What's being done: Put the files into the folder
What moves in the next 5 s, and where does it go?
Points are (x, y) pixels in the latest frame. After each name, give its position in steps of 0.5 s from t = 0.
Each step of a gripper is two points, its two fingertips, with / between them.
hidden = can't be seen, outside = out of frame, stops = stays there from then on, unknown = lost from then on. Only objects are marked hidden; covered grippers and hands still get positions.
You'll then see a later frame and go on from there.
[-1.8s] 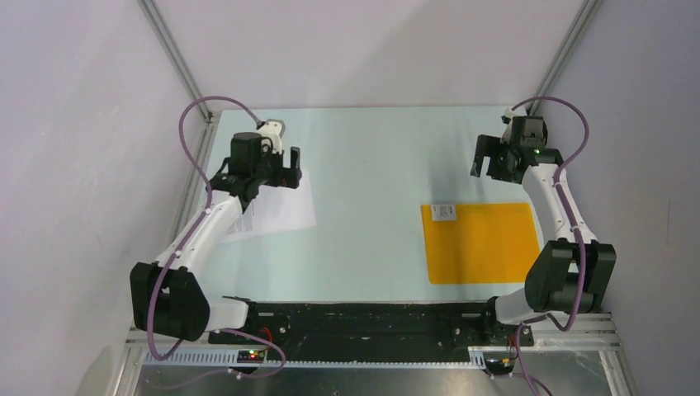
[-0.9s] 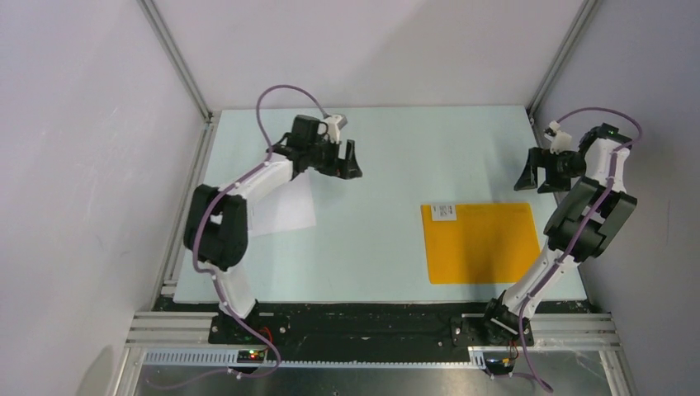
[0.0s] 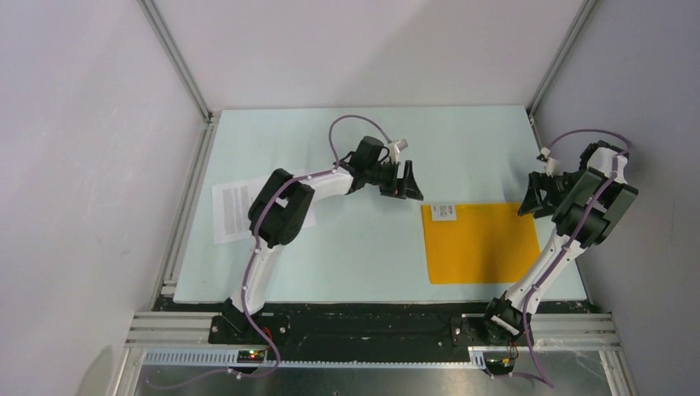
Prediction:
yellow folder: (480, 243) (472, 245) (458, 246) (438, 251) (429, 254) (433, 254) (432, 246) (418, 230) (403, 209) (401, 204) (399, 203)
robot's left gripper: (407, 196)/(422, 197) (410, 199)/(424, 199) (411, 199)/(425, 199) (413, 199)/(425, 199) (364, 184)/(386, 186) (369, 223)/(386, 222) (371, 213)/(387, 210) (337, 164)/(360, 177) (367, 168)/(376, 201) (375, 178)/(377, 208) (382, 172)/(382, 172)
robot's right gripper: (520, 214)/(534, 217) (515, 216)/(524, 221) (500, 212)/(504, 218) (477, 213)/(479, 217) (472, 217)/(473, 220) (469, 216)/(471, 219) (466, 215)/(466, 215) (457, 198)/(457, 198) (442, 175)/(442, 175) (441, 170)/(441, 170) (445, 154)/(440, 179)

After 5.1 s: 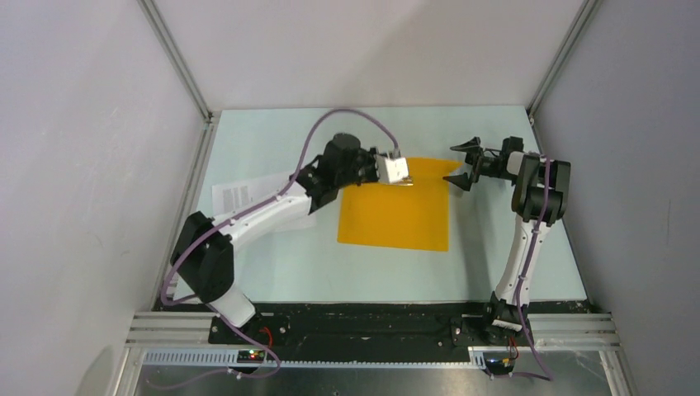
yellow folder: (396, 201) (393, 150) (402, 183) (408, 204) (408, 204) (404, 205) (397, 207) stops
robot's left gripper: (380, 159)/(380, 159) (361, 122)/(361, 122) (339, 159)/(339, 159) (336, 214)/(341, 209) (312, 154)/(334, 148) (340, 124)/(359, 121) (331, 152)/(349, 148) (360, 167)/(374, 162) (381, 195)/(391, 189) (383, 195)/(390, 192) (394, 195)/(399, 193)
robot's right gripper: (451, 149)/(444, 177) (480, 128)/(482, 153) (433, 146)/(458, 149) (415, 187)/(438, 186) (415, 197)/(437, 193) (398, 206)/(418, 196) (388, 207)/(408, 194) (420, 199)/(432, 195) (437, 210)/(437, 210) (431, 212)/(431, 212) (429, 215)/(429, 215)

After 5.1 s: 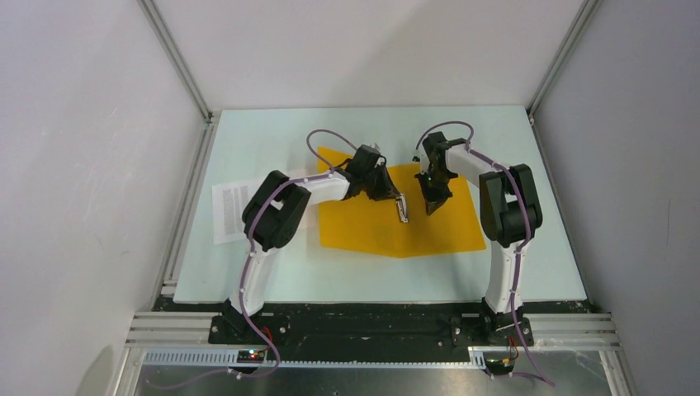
robot's right gripper: (428, 213)/(428, 213) (416, 206)/(419, 205) (396, 206)/(398, 205) (399, 208)/(399, 208) (397, 220)/(402, 218) (401, 216)/(404, 214) (404, 215)/(406, 215) (404, 216)/(405, 215) (405, 217)/(405, 216) (407, 218)/(407, 217) (420, 212)/(420, 212)

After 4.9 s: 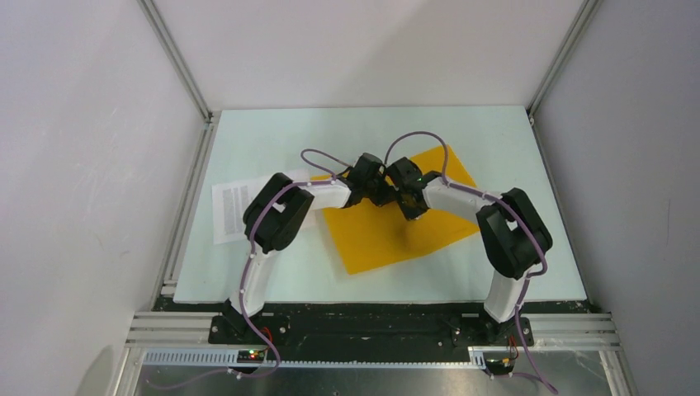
robot's left gripper: (400, 197)/(400, 197) (400, 197)/(400, 197) (400, 197)/(400, 197) (387, 199)/(387, 199) stops
robot's right gripper: (415, 214)/(415, 214) (418, 170)/(422, 167) (418, 221)/(431, 213) (408, 217)/(420, 211) (403, 221)/(415, 216) (398, 220)/(406, 215) (397, 215)/(400, 213) (396, 216)/(398, 215) stops

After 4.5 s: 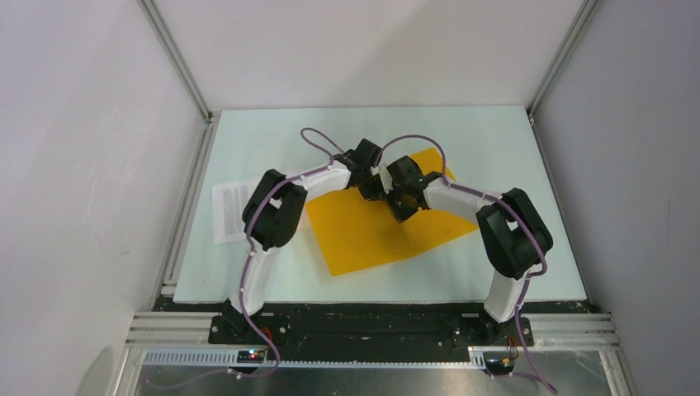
yellow folder: (392, 211) (392, 211) (392, 211) (392, 211) (391, 211) (391, 210) (395, 211) (395, 212) (388, 214) (381, 216) (374, 218)
robot's left gripper: (386, 198)/(387, 197) (386, 198)/(387, 197) (386, 198)/(387, 197) (387, 198)/(387, 197) (387, 197)/(388, 197) (389, 196)/(390, 196) (389, 198)/(389, 198) (390, 198)/(390, 198) (373, 203)/(373, 203) stops
robot's right gripper: (396, 219)/(397, 218) (396, 220)/(397, 219) (395, 220)/(397, 219) (399, 219)/(400, 218) (399, 221)/(400, 220) (400, 220)/(401, 219) (426, 203)/(427, 202) (410, 206)/(420, 199) (403, 223)/(407, 220) (389, 227)/(389, 227) (389, 225)/(389, 225)

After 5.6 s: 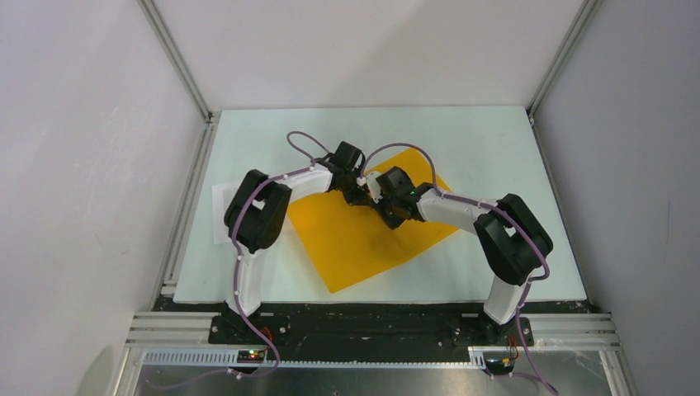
yellow folder: (373, 218) (374, 218) (374, 218) (374, 218) (379, 217) (387, 213) (386, 213) (388, 213) (391, 212) (398, 215) (401, 224)
robot's left gripper: (371, 203)/(371, 203) (371, 203)/(371, 203) (371, 203)/(371, 203) (371, 203)/(371, 203) (374, 202)/(374, 202) (365, 200)/(377, 195) (339, 177)/(358, 176) (299, 223)/(323, 224) (323, 248)/(337, 245) (342, 224)/(342, 224) (330, 237)/(330, 237)
robot's right gripper: (387, 223)/(387, 222) (388, 223)/(389, 222) (388, 225)/(388, 224) (390, 225)/(390, 225) (405, 187)/(405, 187) (423, 156)/(425, 155) (423, 185)/(428, 180) (434, 146)/(442, 142) (430, 148)/(437, 144) (433, 171)/(440, 168) (445, 191)/(451, 185)

